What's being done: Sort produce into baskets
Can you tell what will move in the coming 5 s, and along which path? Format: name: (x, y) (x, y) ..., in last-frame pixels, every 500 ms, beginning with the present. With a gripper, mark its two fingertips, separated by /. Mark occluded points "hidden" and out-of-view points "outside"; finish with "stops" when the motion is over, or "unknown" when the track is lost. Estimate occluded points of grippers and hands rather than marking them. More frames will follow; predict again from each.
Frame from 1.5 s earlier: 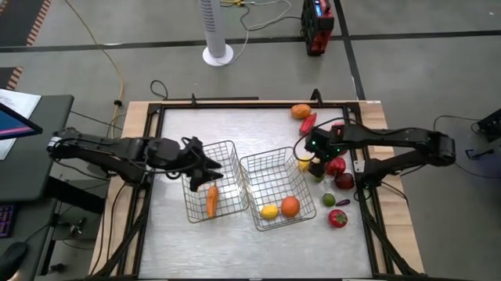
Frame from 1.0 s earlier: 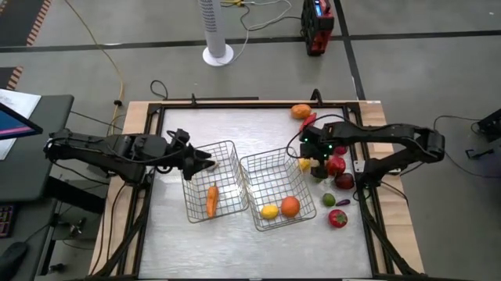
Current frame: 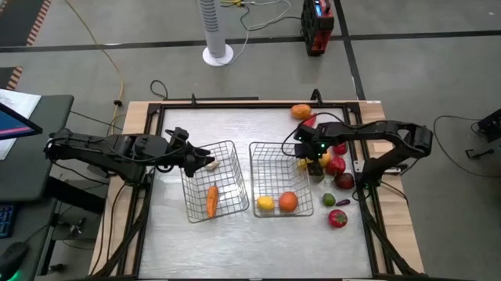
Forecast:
yellow lemon: (303, 162) (300, 157) (296, 152) (280, 169) (271, 183) (269, 183) stops
robot's right gripper: (306, 170)/(304, 158) (307, 164)/(307, 153) (304, 156)/(307, 144) (288, 168)/(293, 154) (307, 170)/(318, 156) (320, 185)/(332, 173) (319, 186)/(332, 174) (311, 191)/(323, 180) (312, 191)/(325, 180) (323, 186)/(338, 181) (316, 192)/(329, 186)

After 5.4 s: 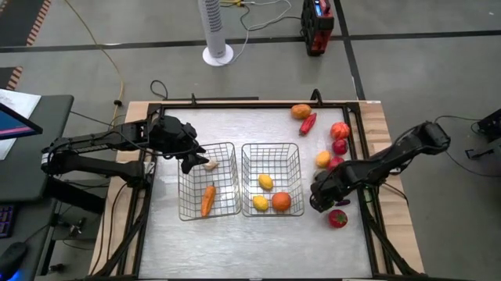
yellow lemon: (265, 182) (265, 182) (265, 182) (261, 179) (257, 176) stops
green avocado: (319, 176) (319, 176) hidden hidden (319, 176) (319, 176) hidden hidden hidden (260, 189) (257, 188)
robot's right gripper: (322, 206)/(335, 198) (324, 207)/(332, 200) (309, 182)/(317, 177) (284, 174)/(290, 167) (309, 168)/(321, 161) (317, 175)/(330, 168) (313, 183)/(325, 175) (316, 185)/(325, 178) (302, 167)/(310, 162) (276, 172)/(286, 165) (314, 156)/(329, 146)

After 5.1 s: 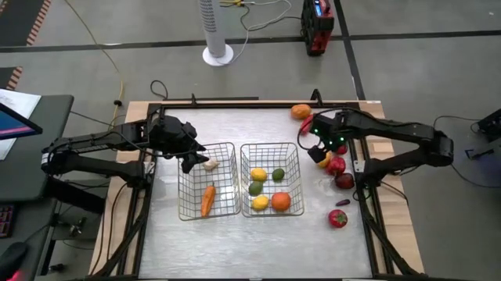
yellow-orange mango: (323, 158) (323, 158) (323, 161) (321, 163) (322, 167) (318, 166) (300, 158) (279, 167) (276, 186) (279, 184) (279, 183)
robot's left gripper: (206, 150)/(209, 159) (206, 150)/(209, 158) (206, 151)/(209, 159) (206, 151)/(209, 159) (206, 150)/(209, 159) (205, 151)/(208, 160) (205, 150)/(208, 159) (206, 148)/(209, 157) (206, 150)/(209, 160) (206, 141)/(210, 150) (205, 137)/(209, 146)
robot's right gripper: (316, 156)/(330, 146) (317, 162)/(330, 153) (317, 163)/(328, 154) (314, 151)/(325, 144) (316, 171)/(327, 162) (316, 172)/(325, 165) (292, 154)/(299, 148) (276, 159)/(285, 152) (294, 124)/(310, 123) (297, 127)/(312, 126) (297, 134)/(309, 131)

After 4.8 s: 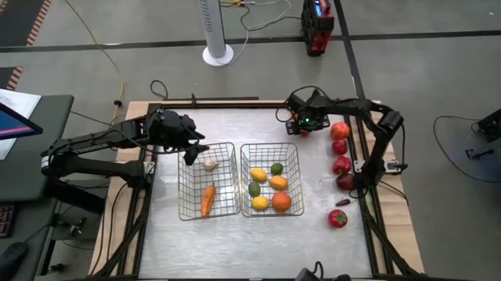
orange-brown potato: hidden hidden hidden (304, 117) (304, 117) (308, 121) (302, 124) (273, 123) (240, 136) (224, 156) (210, 173)
red chili pepper: (306, 126) (301, 132) (297, 134) (295, 134) (295, 134) (295, 134) (295, 134) (295, 134) (295, 134) hidden (295, 134)
robot's left gripper: (205, 138)/(209, 147) (205, 136)/(209, 146) (204, 137)/(207, 148) (205, 139)/(208, 150) (204, 130)/(209, 140) (203, 129)/(210, 137) (204, 129)/(209, 138) (204, 129)/(209, 139) (198, 126)/(202, 136) (196, 129)/(199, 140) (196, 129)/(198, 140)
robot's right gripper: (298, 133)/(312, 130) (298, 135)/(307, 132) (295, 137)/(302, 135) (291, 125)/(303, 122) (295, 111)/(305, 105) (298, 125)/(308, 115) (303, 129)/(312, 123) (266, 122)/(273, 114) (225, 142)/(231, 130) (213, 150)/(218, 137) (218, 151)/(226, 136)

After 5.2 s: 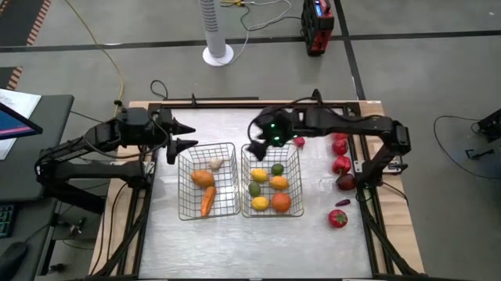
wire basket: (208, 182) (208, 182) (208, 182) (208, 182) (207, 182) (206, 182) (204, 182) (200, 182) (194, 183) stops
wire basket: (272, 180) (272, 180) (272, 180) (272, 180) (270, 181) (268, 181) (266, 181) (262, 181) (256, 182) stops
carrot: (208, 200) (208, 200) (208, 200) (208, 200) (207, 200) (206, 200) (204, 201) (201, 201) (196, 201) stops
garlic bulb: (216, 163) (216, 163) (216, 163) (216, 163) (215, 163) (213, 163) (212, 163) (209, 163) stops
yellow lemon: (260, 203) (260, 203) (260, 203) (260, 203) (259, 204) (257, 205) (255, 205) (254, 205) (246, 205) stops
round orange: (281, 202) (281, 202) (281, 202) (281, 202) (280, 202) (278, 202) (276, 202) (274, 202) (267, 203) stops
yellow lemon: (258, 175) (258, 175) (258, 175) (258, 175) (257, 175) (254, 176) (252, 176) (251, 177) (244, 177) stops
green avocado: (254, 190) (254, 190) (254, 190) (254, 190) (253, 190) (251, 191) (249, 191) (246, 191) (240, 192) stops
yellow-orange mango: (279, 183) (279, 183) (279, 183) (279, 183) (277, 183) (274, 183) (272, 183) (271, 183) (264, 183) stops
orange-brown potato: (202, 178) (201, 179) (201, 178) (200, 178) (200, 178) (198, 178) (197, 179) (196, 179) stops
robot's right gripper: (245, 150)/(256, 138) (305, 165)/(318, 153) (332, 187)/(344, 175) (346, 189)/(356, 176) (347, 191)/(353, 175) (343, 194)/(347, 176) (346, 195)/(351, 179) (339, 192)/(343, 179) (332, 189)/(336, 176) (332, 185)/(339, 172) (349, 195)/(356, 178)

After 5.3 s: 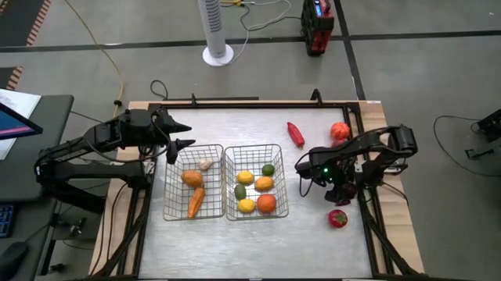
dark red apple: (346, 190) (339, 187) (333, 184) (318, 179) (292, 173) (265, 166) (254, 181) (251, 191) stops
robot's left gripper: (192, 129)/(195, 140) (191, 130)/(195, 141) (191, 131)/(194, 142) (191, 131)/(194, 142) (193, 138)/(195, 149) (193, 141)/(194, 152) (193, 141)/(194, 152) (193, 137)/(195, 148) (192, 127)/(196, 137) (191, 120)/(197, 130) (192, 121)/(198, 131)
robot's right gripper: (348, 198)/(355, 180) (345, 200)/(351, 183) (340, 197)/(346, 183) (319, 180)/(331, 170) (272, 157)/(282, 152) (250, 163)/(258, 159) (253, 158)/(265, 155) (277, 136)/(293, 135) (289, 135)/(304, 130) (293, 141)/(303, 135) (292, 143)/(299, 139)

